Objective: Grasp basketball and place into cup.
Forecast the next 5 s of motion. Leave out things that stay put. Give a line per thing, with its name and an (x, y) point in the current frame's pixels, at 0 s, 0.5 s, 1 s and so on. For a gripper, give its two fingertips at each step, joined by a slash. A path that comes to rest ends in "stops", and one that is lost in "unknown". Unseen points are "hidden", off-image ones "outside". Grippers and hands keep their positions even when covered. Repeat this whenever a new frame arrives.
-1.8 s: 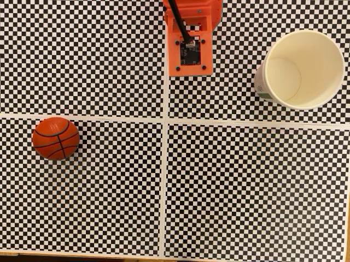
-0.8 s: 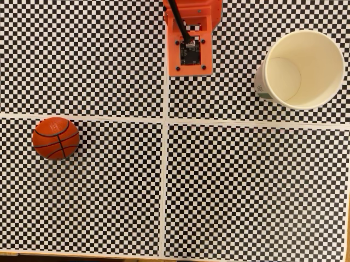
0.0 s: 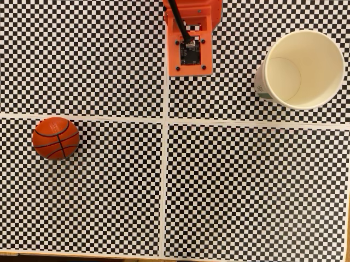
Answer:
orange robot gripper: (184, 48)/(195, 48) (184, 48)/(195, 48) (182, 48)/(193, 48) (173, 48)/(184, 48) (167, 47)/(178, 49) (161, 40)/(172, 42) (141, 35)/(153, 39) (103, 64)/(115, 70) (61, 98)/(76, 109) (42, 109)/(62, 126) (20, 109)/(49, 136)

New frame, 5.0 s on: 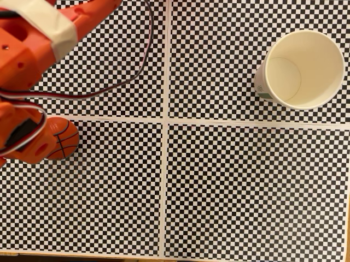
orange robot gripper: (20, 109)/(49, 136) (21, 107)/(53, 138) (23, 106)/(57, 141) (30, 114)/(65, 147) (36, 118)/(71, 148) (39, 118)/(76, 146) (40, 120)/(78, 148) (40, 121)/(77, 150) (39, 123)/(75, 151) (39, 125)/(72, 151) (37, 131)/(70, 156)

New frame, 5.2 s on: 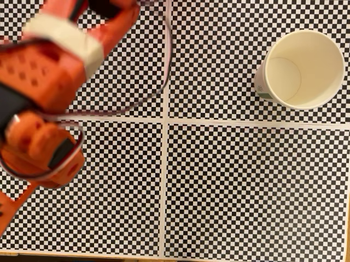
small orange basketball: hidden hidden (150, 141) (189, 126) (239, 103) (270, 84) (301, 70) (321, 65) (324, 65) (324, 65) (306, 69)
orange robot gripper: (35, 134)/(70, 159) (69, 136)/(110, 155) (116, 134)/(164, 141) (162, 116)/(215, 119) (207, 91)/(263, 94) (238, 75)/(296, 75) (269, 63)/(326, 62) (288, 61)/(346, 57) (290, 65)/(348, 57) (288, 67)/(349, 57) (276, 67)/(349, 57)

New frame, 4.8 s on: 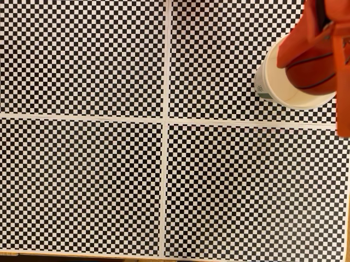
small orange basketball: (317, 65) (291, 73) (287, 73) stops
orange robot gripper: (279, 67)/(349, 57) (272, 67)/(349, 57) (289, 65)/(318, 69) (192, 115)/(213, 117) (172, 124)/(193, 125) (163, 115)/(181, 115) (162, 99)/(179, 100) (163, 97)/(179, 98) (165, 96)/(178, 97) (163, 73)/(175, 74) (163, 59)/(174, 61)

